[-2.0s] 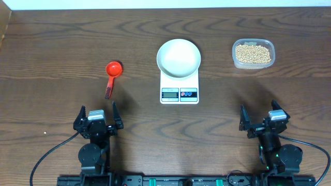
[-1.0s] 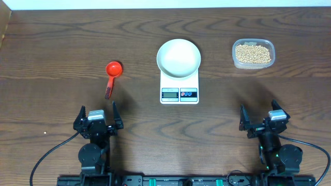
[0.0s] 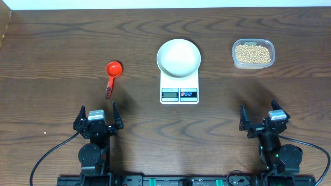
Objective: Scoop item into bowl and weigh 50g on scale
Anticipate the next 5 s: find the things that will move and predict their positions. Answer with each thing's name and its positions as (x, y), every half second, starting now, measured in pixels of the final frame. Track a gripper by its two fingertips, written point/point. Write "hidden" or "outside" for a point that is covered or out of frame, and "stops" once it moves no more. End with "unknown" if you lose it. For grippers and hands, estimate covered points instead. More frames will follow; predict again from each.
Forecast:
robot's left gripper: (85, 107)/(113, 104) (85, 107)/(113, 104) (85, 107)/(113, 104) (95, 104)/(122, 105) (94, 68)/(123, 71) (96, 54)/(119, 51) (93, 65)/(113, 63) (99, 70)/(112, 69) (103, 67)/(108, 67) stops

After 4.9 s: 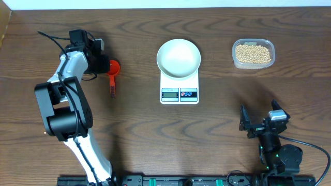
red measuring scoop: (112, 75) (113, 74) (113, 73) (114, 72) (112, 67) (111, 66) (110, 73) (127, 88) (140, 96) (141, 95) (142, 93)
robot's left gripper: (103, 67)/(108, 66) (104, 66)/(107, 66) (104, 66)/(107, 66) (105, 66)/(106, 66) (105, 66)/(106, 66) (93, 50)/(94, 49) (92, 72)/(93, 72) (112, 89)/(113, 88) (125, 94)/(126, 94) (128, 93)/(129, 93) (128, 93)/(128, 92)
robot's right gripper: (242, 106)/(270, 101) (242, 106)/(270, 101) (242, 106)/(270, 101) (242, 106)/(270, 101) (242, 106)/(270, 101) (242, 106)/(270, 101) (242, 106)/(270, 101) (242, 106)/(270, 101) (243, 105)/(272, 101) (244, 105)/(272, 102) (228, 114)/(247, 104)

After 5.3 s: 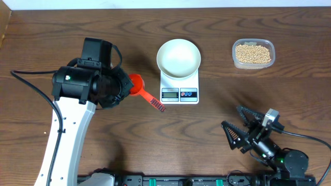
red measuring scoop: (142, 90) (150, 85) (159, 80) (165, 81) (170, 82) (172, 84) (172, 86) stops
robot's left gripper: (127, 90)/(128, 89) (129, 89)/(130, 88) (145, 79)/(146, 78) (150, 81)/(151, 80) (155, 84)/(156, 83) (158, 87)/(159, 86) (158, 88)/(158, 88) (158, 88)/(158, 88) (158, 89)/(158, 88) (158, 89)/(158, 88) (154, 95)/(160, 89)
robot's right gripper: (223, 123)/(236, 108) (222, 112)/(230, 97) (192, 98)/(199, 88) (189, 90)/(194, 86) (183, 90)/(186, 88) (182, 91)/(184, 89) (182, 92)/(184, 91) (180, 94)/(181, 94) (180, 93)/(181, 92) stops

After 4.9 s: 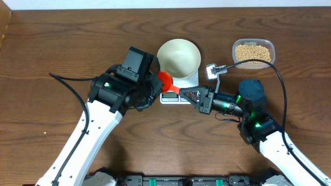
red measuring scoop: (172, 85) (181, 86) (192, 85) (199, 82) (224, 74) (243, 71) (250, 74) stops
robot's left gripper: (155, 93)/(159, 88) (151, 98)/(160, 92) (141, 93)/(152, 89) (140, 91)/(151, 87) (141, 87)/(152, 84) (156, 95)/(166, 95) (179, 104)/(181, 104) (187, 102)/(188, 102) (186, 96)/(187, 96) (184, 93)/(185, 93) (182, 91)/(183, 91)
robot's right gripper: (181, 92)/(181, 92) (194, 88)/(194, 88) (200, 90)/(200, 90) (202, 86)/(202, 86) (219, 69)/(219, 69) (253, 80)/(253, 80) (255, 79)/(255, 79) stops

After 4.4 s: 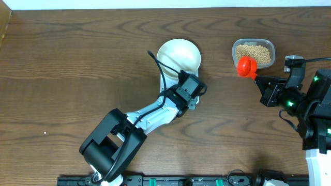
red measuring scoop: (252, 72) (252, 72) (252, 72) (252, 72) (252, 72) (252, 72) (252, 72) (253, 71) (257, 64) (265, 50) (271, 42)
robot's left gripper: (185, 93)/(185, 94) (182, 91)/(183, 91) (182, 91)/(183, 91) (182, 92)/(183, 92) (184, 94)/(185, 94) (185, 92)/(186, 92) (184, 93)/(185, 93) (173, 94)/(174, 94) (125, 68)/(126, 68) (107, 58)/(108, 58) (108, 62)/(109, 62)
robot's right gripper: (256, 78)/(256, 78) (256, 78)/(256, 78) (257, 78)/(257, 78) (257, 78)/(257, 78) (257, 78)/(257, 78) (257, 78)/(257, 78) (257, 78)/(257, 78) (257, 78)/(257, 78) (259, 71)/(259, 71) (268, 49)/(268, 49) (272, 47)/(272, 47)

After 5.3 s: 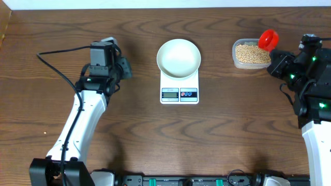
red measuring scoop: (271, 45) (261, 65) (260, 64) (260, 65) (259, 67) (259, 69) stops
robot's left gripper: (122, 62)/(123, 62) (149, 89)/(150, 89) (166, 91)/(167, 91) (175, 95)/(176, 95) (183, 96)/(183, 96) (185, 94)/(186, 95) stops
robot's right gripper: (272, 51)/(272, 51) (262, 69)/(262, 69) (262, 68)/(262, 68) (262, 68)/(262, 68) (262, 71)/(262, 71) (261, 73)/(261, 73) stops

